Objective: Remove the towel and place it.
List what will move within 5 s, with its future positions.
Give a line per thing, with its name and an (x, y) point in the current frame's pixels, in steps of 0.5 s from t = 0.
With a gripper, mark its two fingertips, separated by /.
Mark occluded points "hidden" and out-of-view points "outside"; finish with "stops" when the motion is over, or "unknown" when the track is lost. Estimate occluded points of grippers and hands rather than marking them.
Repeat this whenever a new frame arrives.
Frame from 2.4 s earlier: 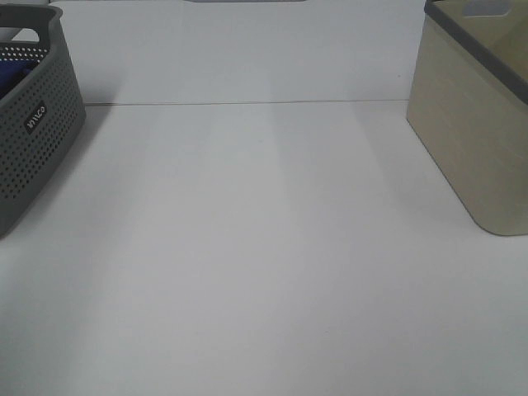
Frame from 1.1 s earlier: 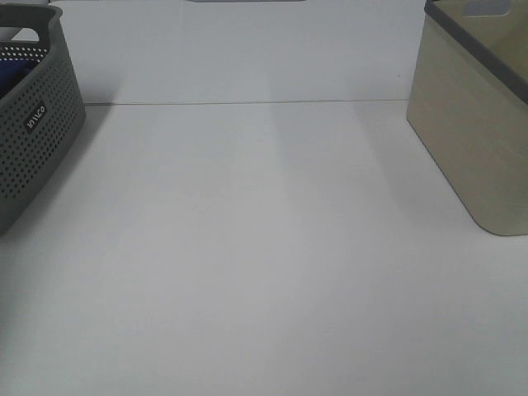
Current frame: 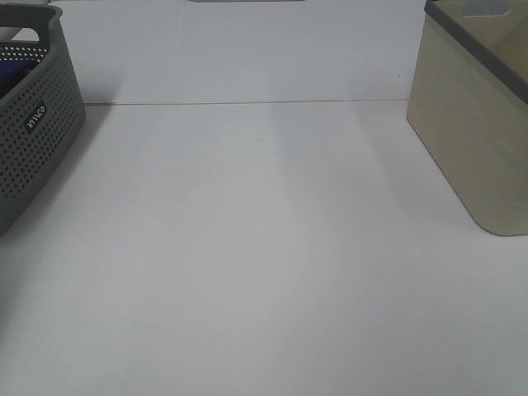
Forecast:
blue towel: (12, 76) (12, 76) (12, 76) (12, 76) (15, 58) (26, 49) (70, 53) (111, 64) (125, 69) (116, 71) (116, 70)
right gripper: outside outside outside outside outside outside outside (365, 138)/(380, 97) (266, 131)/(284, 95) (179, 121)/(199, 87) (160, 126)/(182, 92)

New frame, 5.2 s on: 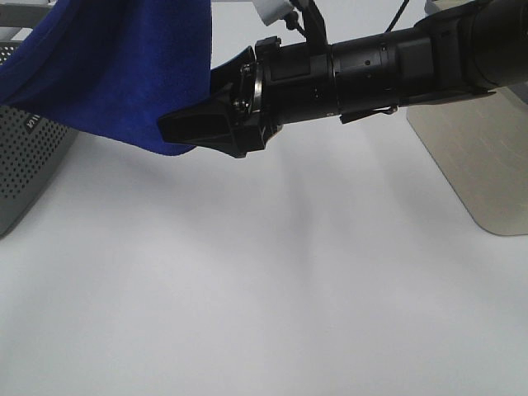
blue towel: (117, 70) (116, 71) (121, 72) (141, 69) (149, 45) (253, 68) (324, 89) (294, 82) (267, 75) (257, 67) (251, 60)
right gripper: (158, 129)/(182, 96) (165, 121)/(174, 106) (173, 119)/(177, 113) (219, 116)/(221, 108) outside outside outside outside outside outside outside

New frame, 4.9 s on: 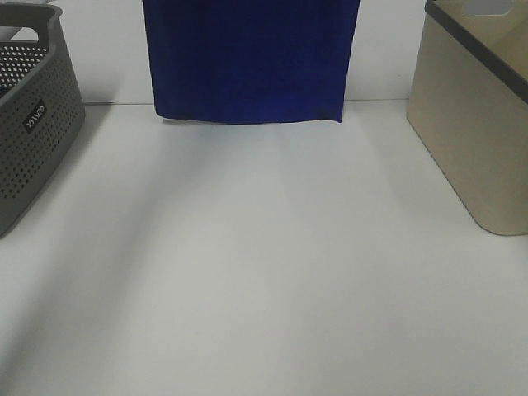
blue towel: (249, 59) (260, 66) (256, 67) (255, 76) (237, 85) (247, 133) (266, 228) (277, 277) (281, 279) stops
left gripper: outside outside outside outside outside (35, 97)/(45, 89) (43, 285)/(56, 274) (55, 387)/(69, 378) (74, 394)/(86, 394) (93, 394)/(103, 394) (96, 394)/(106, 394)
right gripper: outside outside outside outside outside (435, 82)/(445, 92) (450, 288)/(463, 299) (471, 394)/(482, 394) (476, 394)/(488, 394) (470, 394)/(480, 394) (470, 394)/(480, 394)

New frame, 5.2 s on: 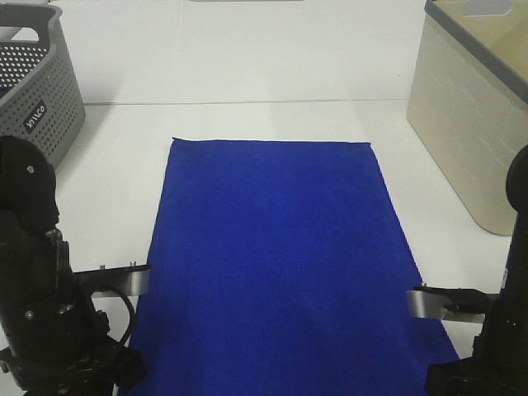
left gripper: (97, 394)/(107, 394) (99, 394)/(121, 394) (103, 389)/(136, 391) (121, 326)/(163, 334) (112, 203)/(151, 206) (101, 144)/(138, 142) (110, 126)/(147, 124) (136, 143)/(172, 142) (141, 151)/(176, 148) (147, 153)/(181, 151) (153, 155)/(186, 153)
right gripper: (470, 394)/(480, 394) (464, 394)/(488, 394) (457, 390)/(496, 389) (445, 316)/(497, 308) (412, 145)/(456, 154) (382, 111)/(426, 118) (373, 119)/(418, 119) (359, 142)/(402, 136) (349, 142)/(392, 139) (347, 149)/(390, 147) (344, 155)/(386, 154)

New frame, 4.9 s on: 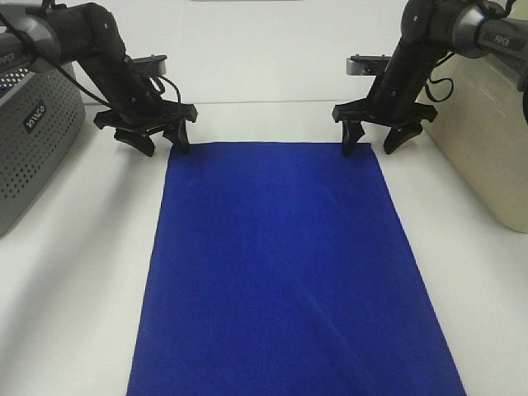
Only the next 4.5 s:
blue towel: (285, 282) (285, 282) (285, 282) (285, 282) (285, 281) (283, 278) (278, 263) (275, 254) (274, 255) (275, 258)
left gripper: (151, 155)/(185, 153) (163, 155)/(197, 153) (183, 155)/(216, 153) (196, 157)/(224, 155) (207, 160)/(213, 159) (205, 149)/(212, 147) (211, 106)/(219, 103) (221, 85)/(228, 81) (224, 92)/(232, 88) (226, 99)/(233, 95)
right gripper: (346, 154)/(388, 153) (337, 155)/(379, 156) (324, 156)/(366, 157) (313, 159)/(348, 158) (326, 162)/(333, 160) (327, 152)/(334, 150) (323, 112)/(329, 111) (321, 87)/(327, 89) (305, 75)/(310, 79) (295, 84)/(300, 90)

